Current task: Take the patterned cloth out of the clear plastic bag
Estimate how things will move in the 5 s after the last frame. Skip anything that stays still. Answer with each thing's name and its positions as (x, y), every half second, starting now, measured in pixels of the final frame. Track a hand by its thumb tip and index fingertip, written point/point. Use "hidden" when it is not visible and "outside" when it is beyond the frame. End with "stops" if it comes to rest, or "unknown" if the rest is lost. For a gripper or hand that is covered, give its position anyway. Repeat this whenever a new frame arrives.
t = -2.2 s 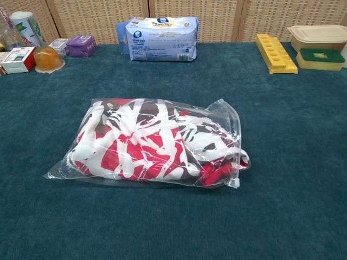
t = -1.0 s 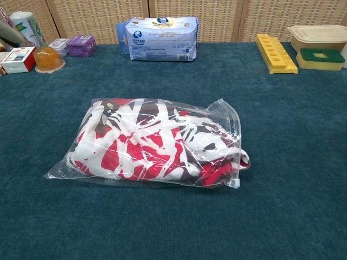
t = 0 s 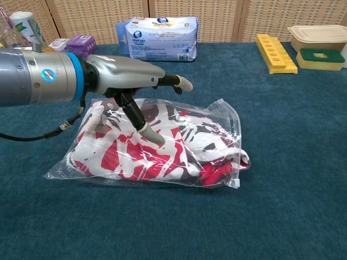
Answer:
clear plastic zip bag: (156, 144) (155, 147) (155, 147) (159, 134) (178, 90) (202, 85) (211, 101) (215, 107) (220, 113) (224, 115) (224, 117)
red, white and grey patterned cloth: (155, 144) (156, 147) (159, 146) (162, 133) (180, 92) (203, 89) (211, 104) (215, 110) (220, 116) (223, 119) (223, 119)
left robot hand: (164, 143)/(191, 89) (177, 172)/(204, 120) (185, 166)/(201, 126) (194, 136)/(202, 106) (197, 71)/(198, 47) (216, 57)/(214, 33) (231, 73)/(230, 48) (236, 80)/(237, 55) (242, 86)/(247, 60) (246, 86)/(252, 61) (248, 84)/(254, 60)
right robot hand: outside outside outside outside outside outside outside outside (333, 65)/(303, 14) (315, 62)/(288, 23) (308, 57)/(286, 29)

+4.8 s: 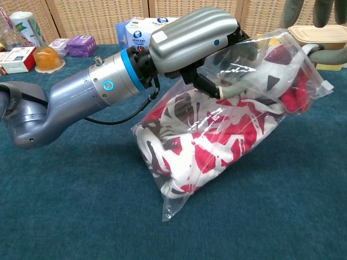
clear plastic zip bag: (224, 116) (224, 117) (225, 119) (226, 120) (229, 122) (239, 126) (241, 128) (240, 132) stops
red, white and grey patterned cloth: (223, 119) (223, 119) (224, 121) (224, 122) (228, 125) (237, 128) (241, 131) (241, 134) (242, 134) stops
left robot hand: (248, 85)/(253, 61) (249, 82)/(255, 58) (252, 82)/(255, 59) (251, 86)/(254, 61) (230, 99)/(239, 66) (196, 70)/(219, 23) (144, 86)/(155, 60) (128, 122)/(133, 103) (150, 132)/(150, 115) (160, 131)/(159, 123) (162, 128)/(157, 121)
right robot hand: (310, 57)/(285, 27) (306, 57)/(287, 33) (303, 49)/(289, 37) (301, 40)/(291, 36) (304, 41)/(294, 36) (319, 38)/(308, 35) (324, 48)/(314, 44) (322, 55)/(311, 52) (325, 55)/(314, 51) (327, 55)/(317, 51) (329, 55)/(319, 52)

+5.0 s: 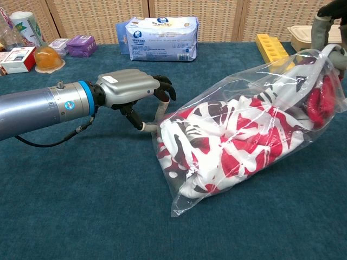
clear plastic zip bag: (242, 131) (244, 130) (244, 127) (234, 123) (198, 119) (160, 109) (87, 86) (54, 115) (75, 127) (91, 132) (91, 132)
red, white and grey patterned cloth: (245, 133) (246, 132) (246, 128) (237, 124) (214, 115) (213, 98) (249, 101) (275, 121) (274, 126) stops
left robot hand: (162, 128)/(157, 121) (164, 127)/(161, 122) (165, 119)/(162, 117) (153, 109)/(151, 107) (117, 98)/(115, 96) (79, 83)/(78, 80) (26, 65)/(27, 62) (1, 66)/(0, 63) (12, 69)/(24, 39) outside outside
right robot hand: (329, 55)/(319, 52) (331, 55)/(321, 51) (332, 55)/(322, 51) (327, 55)/(317, 52) (319, 56)/(311, 53) (336, 47)/(328, 44) outside outside outside outside outside

